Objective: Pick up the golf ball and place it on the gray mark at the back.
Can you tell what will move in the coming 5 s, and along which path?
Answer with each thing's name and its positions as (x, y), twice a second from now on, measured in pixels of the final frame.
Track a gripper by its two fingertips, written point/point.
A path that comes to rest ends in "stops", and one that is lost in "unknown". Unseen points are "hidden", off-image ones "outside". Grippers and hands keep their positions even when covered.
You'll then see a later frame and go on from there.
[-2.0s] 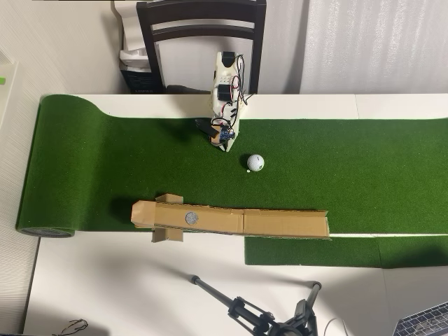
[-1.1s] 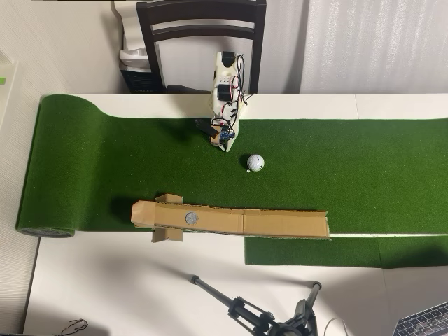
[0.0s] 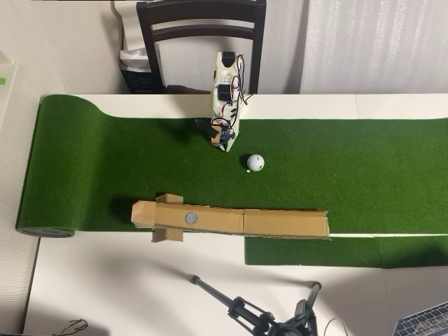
gripper: (223, 155)/(223, 155) (223, 155)/(223, 155) (223, 155)/(225, 152) (230, 150)/(231, 144) (245, 157)/(242, 140) (261, 157)/(258, 138) (265, 163)/(265, 146) (268, 170)/(268, 152) stops

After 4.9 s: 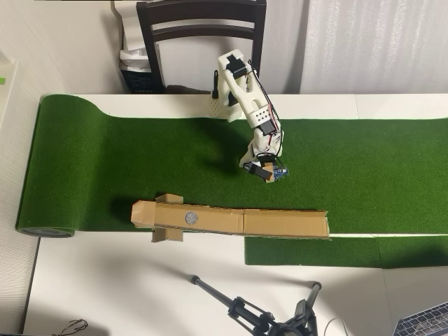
white golf ball: (255, 162) (256, 163) (256, 163) (256, 164) (256, 164) (256, 166) (247, 170) (219, 178) (205, 200) (196, 207) (194, 209)
gripper: (269, 172)/(266, 151) (269, 172)/(267, 151) (269, 172)/(267, 154) (269, 172)/(267, 154) (266, 172)/(265, 155) (266, 172)/(265, 159) (256, 177)/(258, 163) (225, 192)/(228, 180) (210, 214)/(212, 202) (198, 221)/(202, 209) (199, 225)/(202, 213)

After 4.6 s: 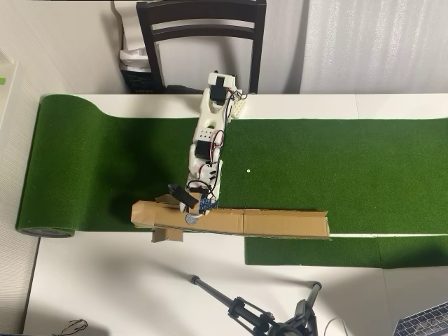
white golf ball: (195, 208) (194, 209) (194, 210) (194, 210) (194, 216) (281, 224) (379, 230) hidden hidden hidden hidden
gripper: (198, 222)/(202, 210) (199, 225)/(202, 213) (198, 226)/(202, 214) (198, 227)/(201, 215) (198, 226)/(201, 211) (198, 226)/(201, 210) (204, 222)/(207, 205) (216, 199)/(219, 182) (219, 152)/(220, 142) (219, 138)/(221, 133) (220, 157)/(221, 150)

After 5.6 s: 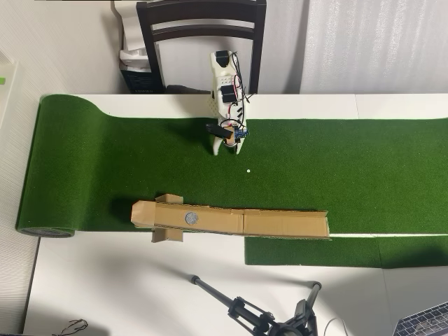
gripper: (236, 158)/(236, 150) (230, 156)/(230, 156) (223, 156)/(223, 156) stops

